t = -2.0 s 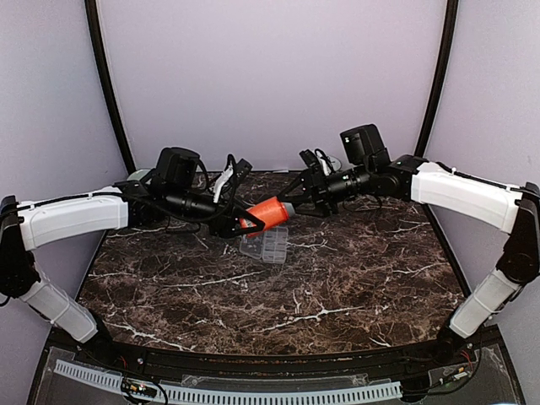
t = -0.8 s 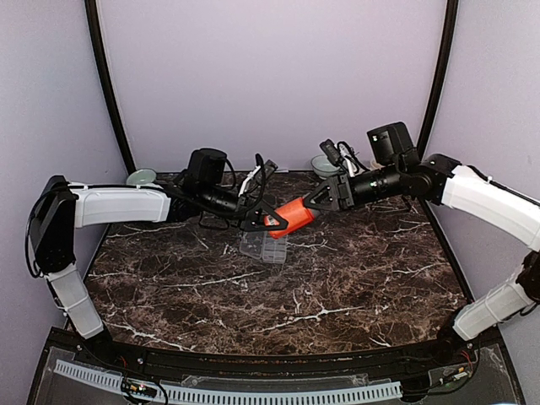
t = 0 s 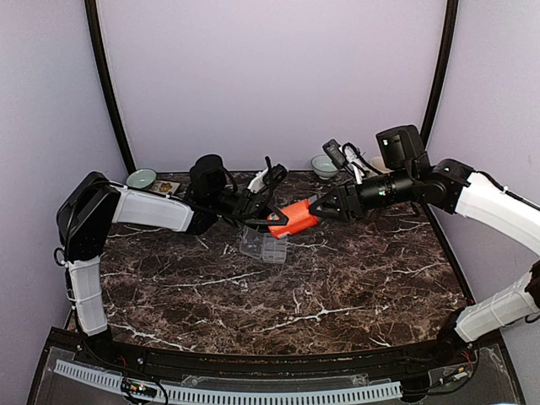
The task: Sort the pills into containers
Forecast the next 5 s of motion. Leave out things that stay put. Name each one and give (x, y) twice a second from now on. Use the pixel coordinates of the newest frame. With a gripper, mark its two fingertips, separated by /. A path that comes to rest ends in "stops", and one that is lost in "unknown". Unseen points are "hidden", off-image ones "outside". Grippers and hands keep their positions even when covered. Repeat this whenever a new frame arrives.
orange pill bottle: (294, 218) (289, 212) (283, 209) (277, 212) (274, 214) (272, 213) (274, 213) (282, 213) (290, 212) (287, 208) (283, 203)
round bottle cap: (316, 208) (312, 201) (306, 200) (301, 202) (297, 205) (295, 206) (298, 205) (306, 202) (314, 199) (311, 194) (307, 189)
robot's left gripper: (291, 226)/(285, 221) (287, 222)/(284, 217) (279, 217)/(278, 216) (271, 217)/(274, 221) (265, 216)/(270, 226) (264, 214)/(270, 225) (265, 216)/(270, 226) (277, 220)/(279, 225) (286, 220)/(284, 219) (286, 219)/(282, 215) (280, 214)/(275, 210)
robot's right gripper: (311, 210)/(319, 204) (307, 212)/(320, 206) (298, 191)/(311, 195) (291, 186)/(306, 200) (291, 192)/(306, 208) (288, 197)/(298, 211) (289, 199)/(298, 211) (305, 203)/(313, 207) (315, 203)/(322, 201) (315, 200)/(322, 196) (314, 198)/(327, 194)

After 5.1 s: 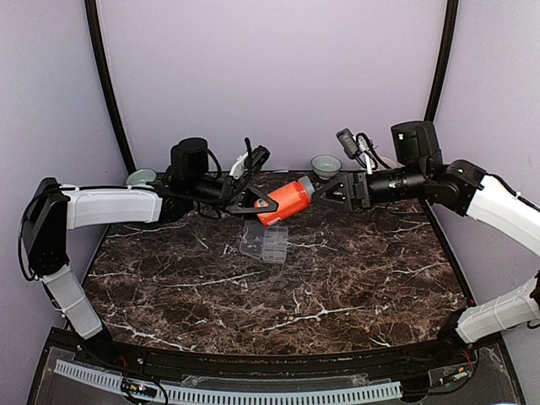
orange pill bottle: (283, 202) (285, 206) (282, 205) (280, 204) (283, 203) (287, 202) (292, 202) (293, 201) (288, 200) (281, 202) (269, 214)
round bottle cap: (306, 188) (309, 196) (305, 197) (305, 196) (308, 194) (311, 192) (316, 190) (318, 205) (314, 246) (312, 268) (312, 268)
robot's left gripper: (280, 213)/(275, 209) (278, 214)/(277, 215) (275, 209)/(277, 215) (273, 206)/(276, 214) (273, 207)/(276, 214) (282, 207)/(281, 210) (290, 208)/(285, 207) (287, 207)/(284, 205) (284, 207)/(280, 204) (277, 207)/(275, 209) (262, 219)/(264, 222)
robot's right gripper: (314, 197)/(327, 194) (302, 172)/(315, 183) (296, 179)/(309, 196) (296, 183)/(306, 198) (296, 188)/(304, 199) (308, 190)/(316, 193) (316, 193)/(324, 189) (318, 194)/(329, 188) (321, 197)/(336, 191) (326, 205)/(344, 203) (329, 229)/(350, 227)

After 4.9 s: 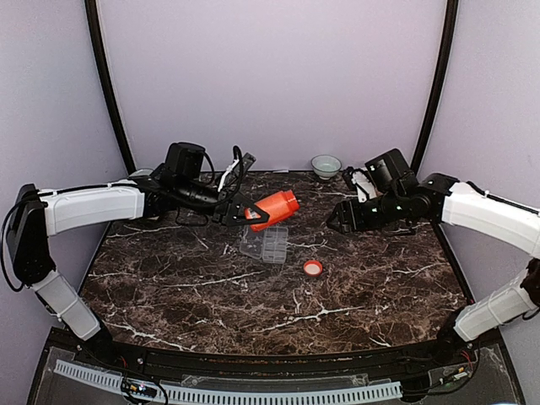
orange pill bottle: (272, 210) (262, 223) (259, 232) (257, 239) (257, 245) (257, 248) (256, 249) (256, 250) stops
robot's left gripper: (265, 216)/(266, 219) (253, 228)/(257, 231) (247, 245)/(252, 248) (249, 244)/(255, 247) (249, 250)/(256, 253) (247, 253)/(255, 255) (247, 254)/(254, 257) (247, 254)/(254, 257) (246, 254)/(254, 257) (246, 255)/(254, 257) (244, 258)/(252, 261)
robot's right gripper: (328, 223)/(349, 221) (327, 237)/(348, 234) (315, 229)/(336, 227) (302, 227)/(322, 226) (293, 230)/(312, 229) (285, 227)/(301, 226) (283, 229)/(297, 229) (281, 236)/(294, 235) (281, 236)/(291, 236) (286, 237)/(286, 237) (286, 235)/(286, 235)

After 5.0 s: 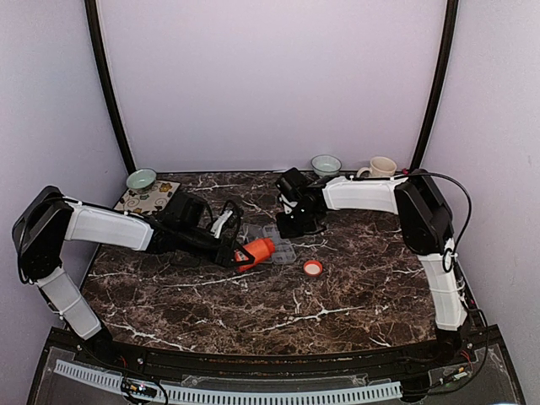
orange pill bottle: (254, 253) (254, 254) (253, 256) (252, 256) (251, 250) (248, 244) (250, 243) (254, 242) (261, 242) stops
clear plastic pill organizer: (267, 244) (268, 244) (269, 244) (269, 243) (271, 236) (276, 231) (277, 230) (278, 228) (275, 223) stops
robot's left gripper: (244, 258)/(252, 260) (244, 259)/(252, 261) (243, 260)/(252, 262) (242, 260)/(252, 262) (240, 253)/(250, 255) (237, 248)/(248, 251) (238, 247)/(248, 250) (243, 247)/(255, 250) (250, 247)/(261, 249) stops
robot's right gripper: (286, 235)/(286, 235) (287, 234)/(287, 234) (288, 232)/(288, 232) (288, 234)/(289, 234) (293, 230)/(293, 230) (303, 232)/(303, 232) (304, 234)/(304, 234) (306, 233)/(306, 233) (303, 227)/(303, 227) stops

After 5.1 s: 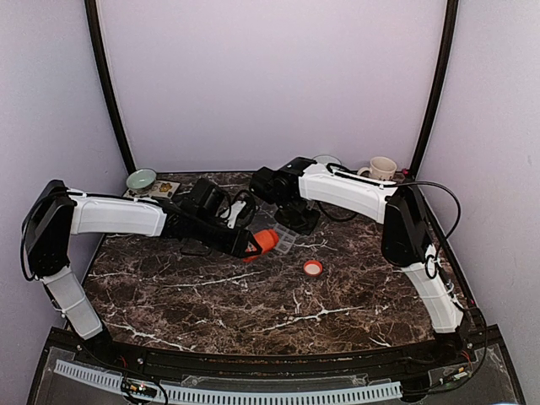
robot's right gripper: (304, 227)/(304, 227) (304, 226)/(304, 226) (304, 221)/(304, 221) (303, 220)/(303, 220) (302, 219)/(302, 219) (301, 219)/(301, 219) (301, 217)/(301, 217) (300, 217)/(300, 217) (301, 213)/(301, 213) (300, 213)/(300, 213) (301, 221)/(301, 221)

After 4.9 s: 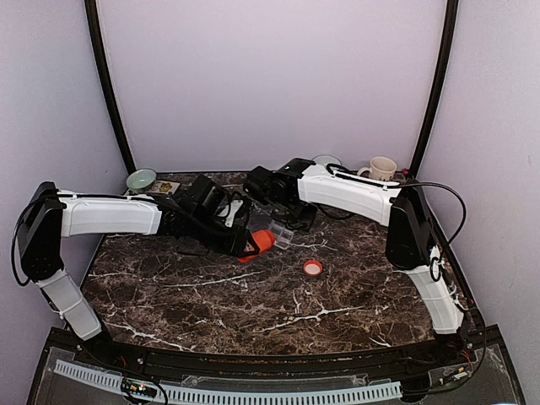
orange pill bottle: (256, 246) (257, 243) (260, 241) (259, 237) (256, 233) (256, 231) (256, 231) (256, 230) (255, 232) (252, 234) (247, 232)
clear plastic pill organizer: (271, 224) (275, 220) (276, 222) (277, 224) (278, 234) (277, 239) stops
robot's left gripper: (244, 248)/(257, 250) (246, 248)/(258, 251) (248, 245)/(259, 248) (249, 243)/(259, 246) (247, 237)/(257, 241) (247, 236)/(256, 240) (247, 235)/(256, 240) (248, 234)/(257, 239) (248, 235)/(256, 240) (243, 239)/(251, 244) (239, 237)/(247, 243)
robot's right gripper: (301, 220)/(301, 220) (303, 221)/(303, 221) (304, 222)/(304, 222) (305, 225)/(305, 225) (307, 234)/(307, 234) (305, 239)/(308, 240) (301, 237)/(312, 242) (299, 228)/(311, 233) (303, 229)/(315, 232) (311, 250)/(329, 251) (310, 264)/(334, 262)

